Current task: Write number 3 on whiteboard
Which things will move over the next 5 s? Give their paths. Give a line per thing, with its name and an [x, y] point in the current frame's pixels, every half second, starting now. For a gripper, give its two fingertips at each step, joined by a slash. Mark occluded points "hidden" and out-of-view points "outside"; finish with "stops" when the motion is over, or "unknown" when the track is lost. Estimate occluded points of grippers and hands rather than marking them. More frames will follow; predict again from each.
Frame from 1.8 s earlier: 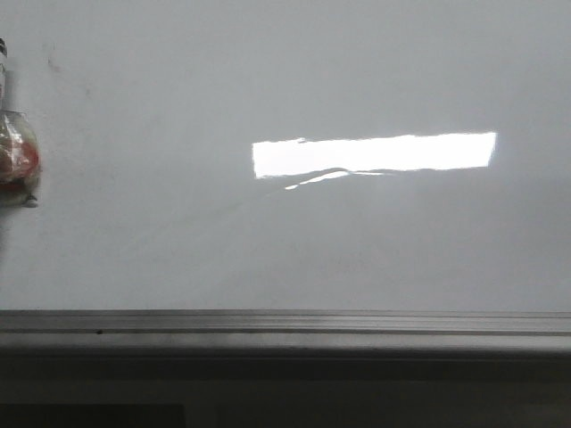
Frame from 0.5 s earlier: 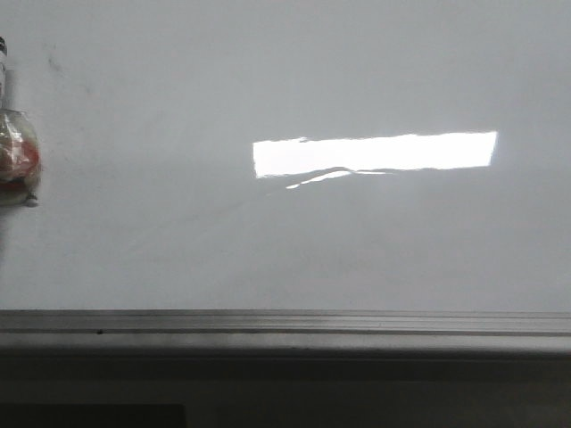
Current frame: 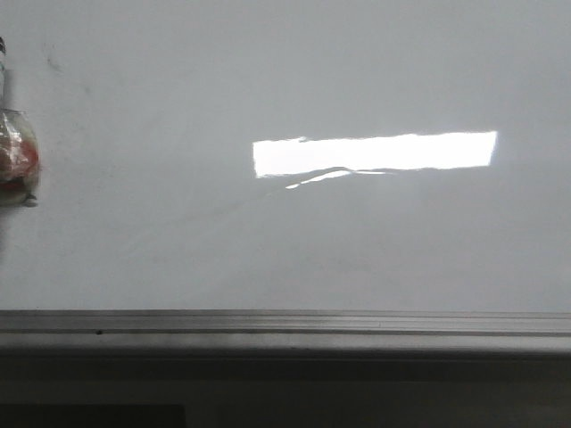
white marker with taped red magnet: [3, 150] [3, 150] [3, 150] [3, 150] [3, 150] [45, 150] [87, 150] [223, 159] [313, 185] [309, 185] [320, 145]
left gripper: outside outside outside outside outside outside [71, 207]/[52, 180] [200, 218]/[182, 180] [300, 230]/[285, 191] [297, 233]/[281, 191] [234, 193]/[213, 143]
right gripper: outside outside outside outside outside outside outside [478, 78]/[528, 85] [378, 123]/[406, 129] [351, 148]/[371, 146] [354, 112]/[375, 110]

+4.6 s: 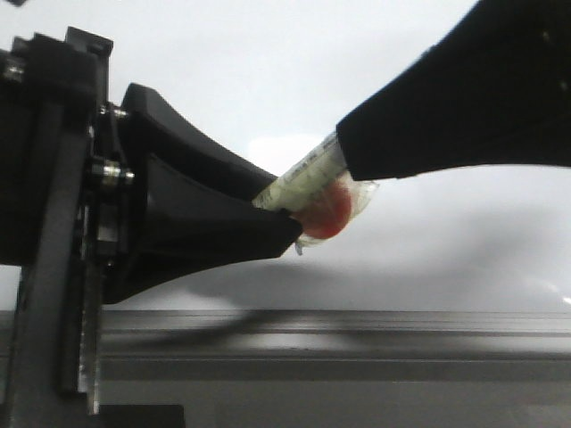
white marker with taped red magnet: [309, 185] [323, 135] [337, 84] [351, 34] [295, 98] [246, 113] [203, 96] [107, 103] [68, 131] [75, 133] [75, 133]
left gripper: [296, 234]/[280, 191] [218, 183]/[196, 131] [140, 133]/[112, 71] [62, 82]/[29, 11] [78, 87]/[41, 16] [133, 120]/[97, 59] [212, 171]/[180, 127] [136, 154]/[83, 108] [93, 160]/[15, 56] [70, 96]/[18, 136] outside
right gripper: [345, 153]/[364, 150] [357, 102]/[378, 100] [368, 51]/[392, 50] [379, 0]/[406, 0] [310, 57]/[343, 57] [258, 64]/[297, 65] [217, 37]/[262, 39] outside outside outside outside

